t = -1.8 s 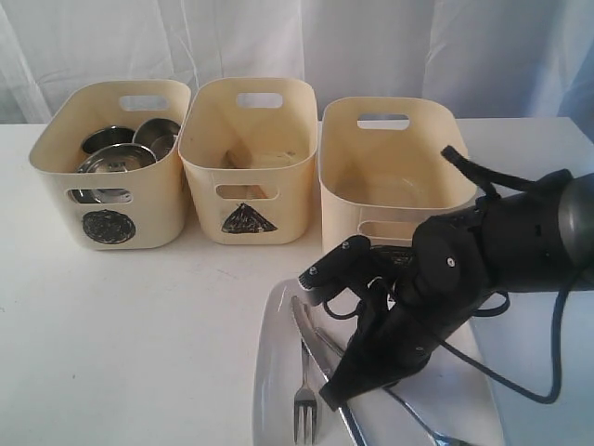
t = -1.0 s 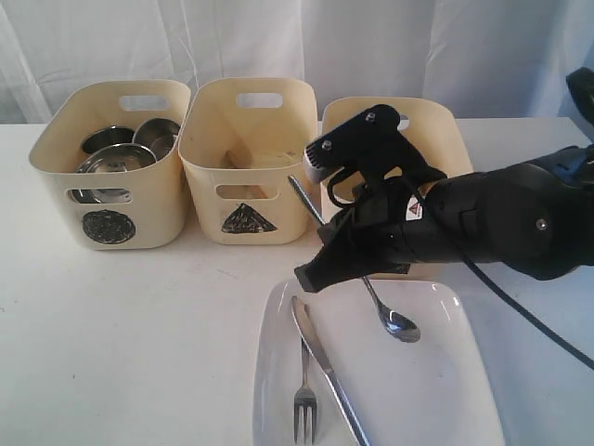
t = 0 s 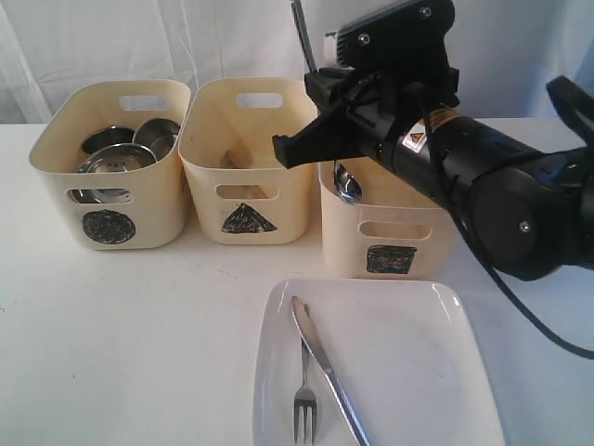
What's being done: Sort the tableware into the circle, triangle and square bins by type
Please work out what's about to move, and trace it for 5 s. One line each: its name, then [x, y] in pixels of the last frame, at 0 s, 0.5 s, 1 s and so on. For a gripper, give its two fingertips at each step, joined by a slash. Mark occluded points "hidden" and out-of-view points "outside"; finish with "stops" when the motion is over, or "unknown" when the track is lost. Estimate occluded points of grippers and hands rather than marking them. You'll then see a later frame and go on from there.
metal spoon: [323, 108] [289, 73] [263, 63] [254, 77] hidden hidden hidden hidden hidden hidden hidden
metal table knife: [329, 372] [329, 372] [329, 372] [329, 372] [329, 372] [329, 372] [329, 372] [329, 372] [329, 372] [323, 375] [319, 379]
metal fork: [305, 382] [305, 382] [305, 382] [305, 382] [305, 382] [305, 382] [305, 382] [305, 382] [305, 382] [298, 379] [290, 376]
black robot gripper: [279, 151]/[311, 84] [239, 104]/[276, 41] [211, 96]/[251, 39] [203, 105]/[245, 63] [206, 120]/[236, 79] [214, 141]/[232, 101] [244, 179]/[253, 144] [280, 259]/[286, 221] [303, 361]/[319, 315] [289, 391]/[310, 346] [276, 405]/[298, 353]

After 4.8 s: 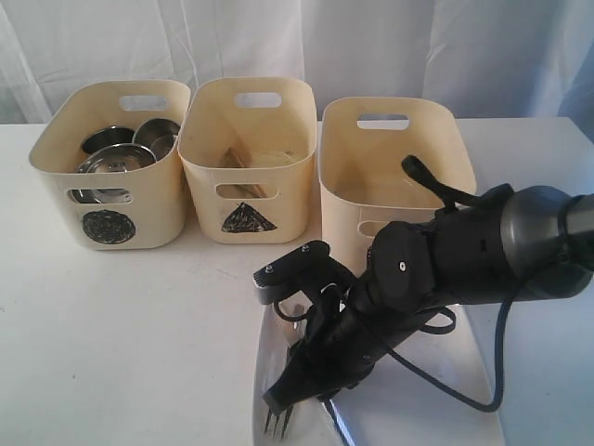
metal table knife: [316, 379] [323, 379] [331, 378] [312, 272] [290, 158] [272, 86] [257, 77] [251, 85] [256, 118] [261, 150] [263, 163]
black robot gripper: [272, 402]/[294, 353] [282, 408]/[304, 352] [292, 414]/[313, 351] [272, 322]/[295, 252] [251, 223]/[276, 149] [228, 154]/[257, 82] [202, 127]/[237, 71] [190, 110]/[226, 63] [200, 105]/[227, 58] [211, 100]/[229, 52] [232, 124]/[238, 77]

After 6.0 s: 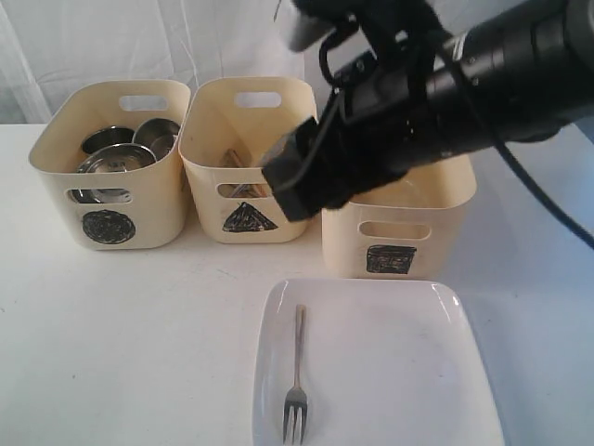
metal fork: [297, 381] [297, 381] [297, 381] [297, 381] [297, 381] [297, 381] [306, 385] [327, 392] stops
black robot gripper: [290, 212]/[269, 167] [289, 286]/[290, 244] [288, 361]/[311, 321] [278, 353]/[304, 324] [248, 384]/[274, 340] [254, 404]/[279, 354] [270, 427]/[286, 370] [300, 438]/[308, 377] [295, 416]/[302, 371] [289, 426]/[303, 375] [283, 436]/[304, 379]

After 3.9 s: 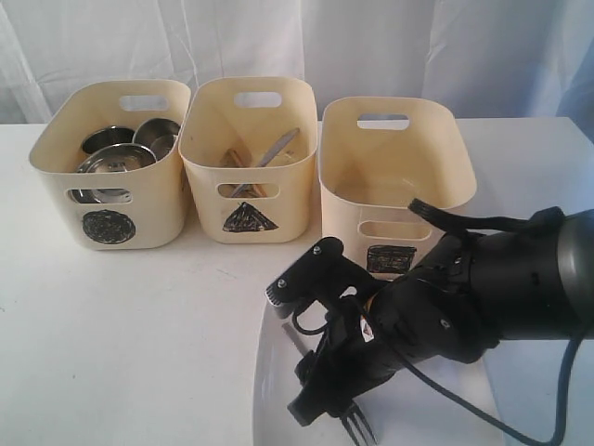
metal table knife: [263, 163] [263, 163] [263, 163] [263, 163] [263, 163] [263, 163] [263, 163] [263, 163] [263, 163] [263, 163] [251, 170]
metal fork: [330, 389] [330, 389] [330, 389] [332, 391] [329, 374] [292, 286] [254, 198] [242, 116] [265, 78] [263, 87] [250, 143]
black robot gripper: [296, 413]/[302, 370] [290, 424]/[303, 374] [284, 434]/[304, 378] [286, 437]/[310, 374] [288, 423]/[313, 351] [260, 354]/[278, 271] [232, 285]/[242, 192] [213, 207]/[228, 118] [223, 147]/[252, 78] [222, 140]/[254, 88] [228, 143]/[249, 105]

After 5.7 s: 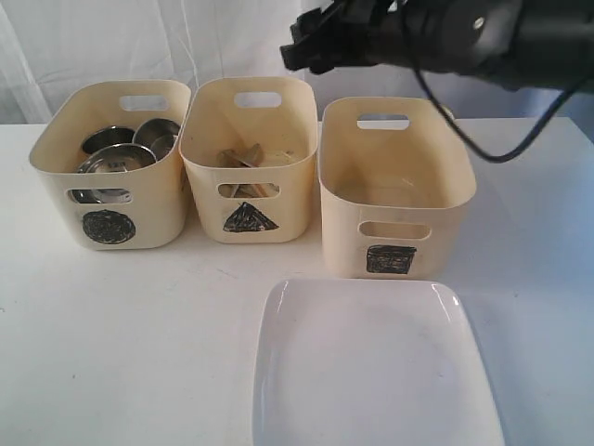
black robot gripper: [287, 59]/[297, 28] outside outside [481, 141]/[529, 94] [525, 258]/[552, 215] [583, 283]/[592, 251] outside outside outside outside outside

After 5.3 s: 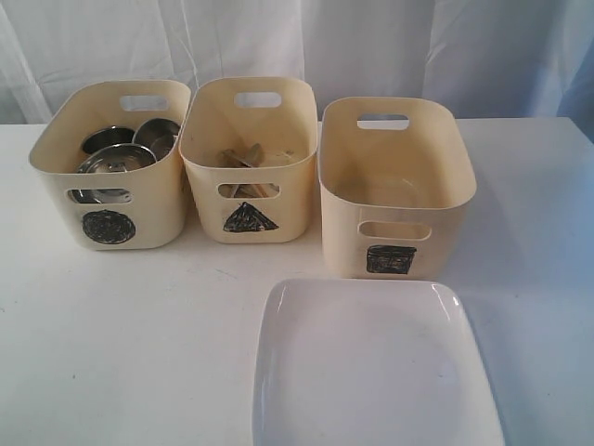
black robot gripper: outside outside outside outside outside outside outside outside outside [502, 308]/[518, 262] [467, 330]/[466, 290]

